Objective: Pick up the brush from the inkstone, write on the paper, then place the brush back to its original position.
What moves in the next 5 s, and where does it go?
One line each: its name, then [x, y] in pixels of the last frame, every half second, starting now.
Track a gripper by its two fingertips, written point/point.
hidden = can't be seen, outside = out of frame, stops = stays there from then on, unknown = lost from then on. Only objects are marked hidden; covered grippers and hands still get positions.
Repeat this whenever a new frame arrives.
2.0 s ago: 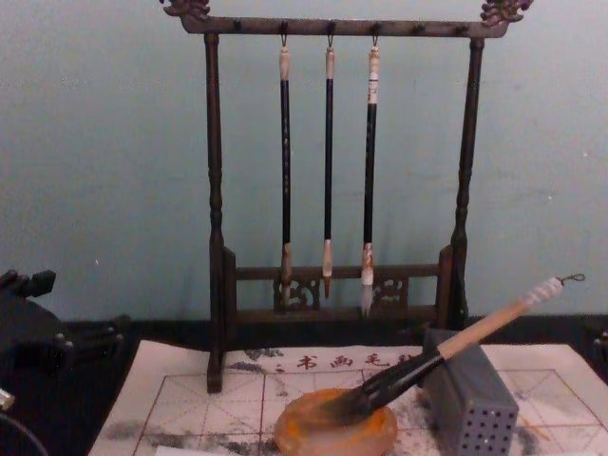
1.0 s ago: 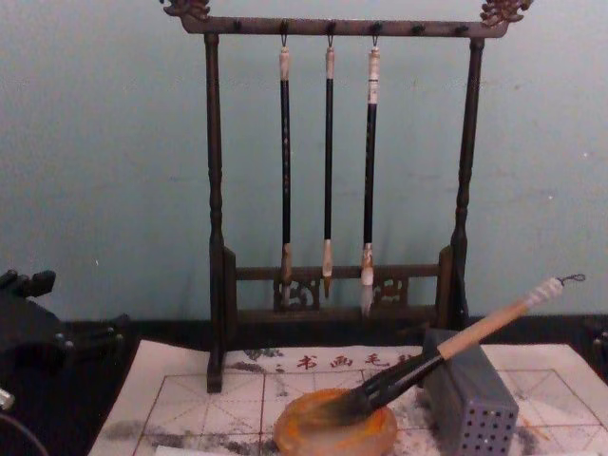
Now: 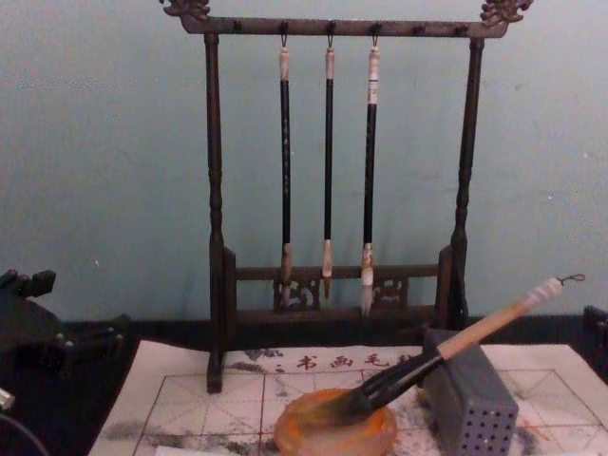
robot's right gripper: [591, 313]/outside [562, 306]/outside [537, 291]/[589, 314] [518, 273]/[556, 316] [508, 274]/[538, 324] [507, 271]/[534, 323] [502, 269]/[528, 322] [501, 273]/[526, 326] [501, 273]/[526, 326] [501, 273]/[526, 326] [501, 277]/[523, 322]

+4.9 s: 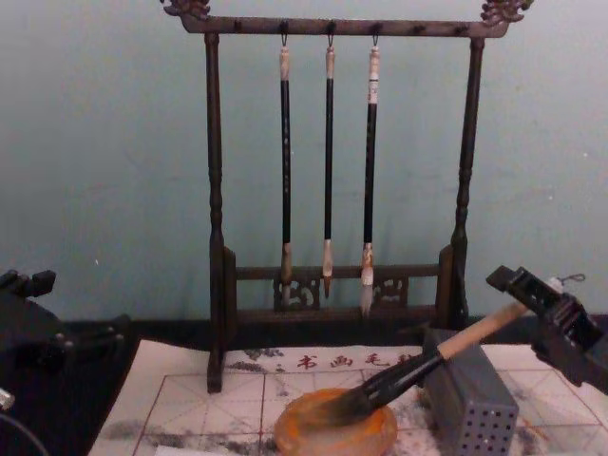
large calligraphy brush with wooden handle: [429, 359] [429, 359] [429, 359] [427, 353] [420, 337] [413, 321] [390, 326] [356, 344] [327, 364] [313, 378] [297, 392]
robot's right gripper: [501, 275]/[524, 324] [506, 287]/[518, 313] [512, 296]/[517, 306] [512, 296]/[517, 306] [509, 286]/[514, 296] [503, 257]/[507, 268] [483, 249]/[487, 259] [432, 240]/[436, 248] [388, 258]/[394, 264] [371, 263]/[378, 268] [354, 273]/[361, 277]

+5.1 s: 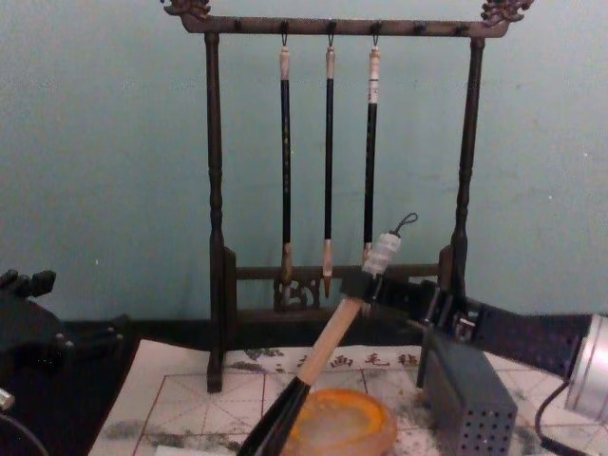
large calligraphy brush with wooden handle: [294, 395] [292, 409] [304, 409] [319, 406] [333, 400] [342, 383] [352, 367] [355, 358] [367, 337] [391, 335] [411, 338]
robot's right gripper: [351, 276]/[358, 280] [347, 292]/[354, 295] [353, 297]/[360, 300] [370, 295]/[377, 298] [395, 292]/[402, 295] [410, 289]/[416, 293] [419, 263]/[425, 268] [422, 256]/[428, 261] [438, 244]/[444, 251] [462, 251]/[468, 258] [485, 255]/[492, 262]

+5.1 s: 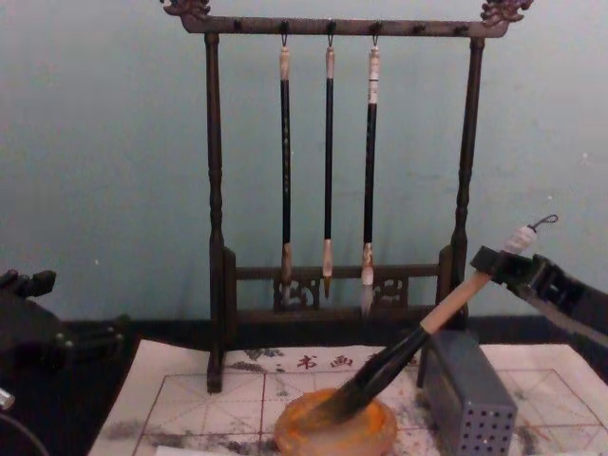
large calligraphy brush with wooden handle: [415, 338] [420, 342] [425, 350] [429, 357] stops
robot's right gripper: [486, 256]/[494, 263] [491, 264]/[498, 271] [495, 277]/[502, 285] [510, 294]/[517, 303] [511, 299]/[518, 308] [511, 299]/[517, 308] [507, 297]/[518, 310] [497, 285]/[524, 319] [494, 279]/[530, 325] [485, 299]/[524, 338] [506, 328]/[557, 353]

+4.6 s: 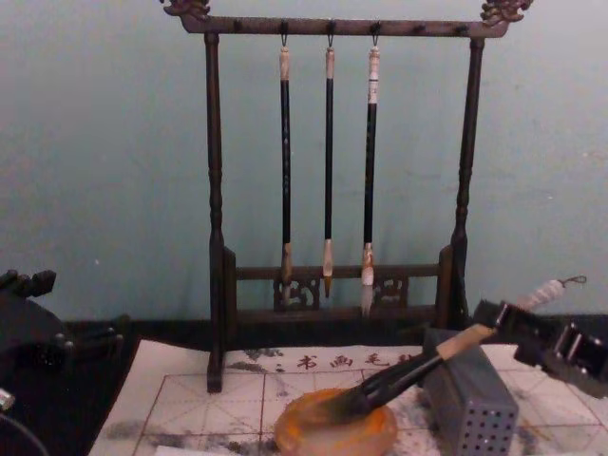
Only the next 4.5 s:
robot's right gripper: [484, 311]/[525, 346] [512, 328]/[567, 349] [520, 335]/[584, 338] [525, 333]/[592, 333] stops

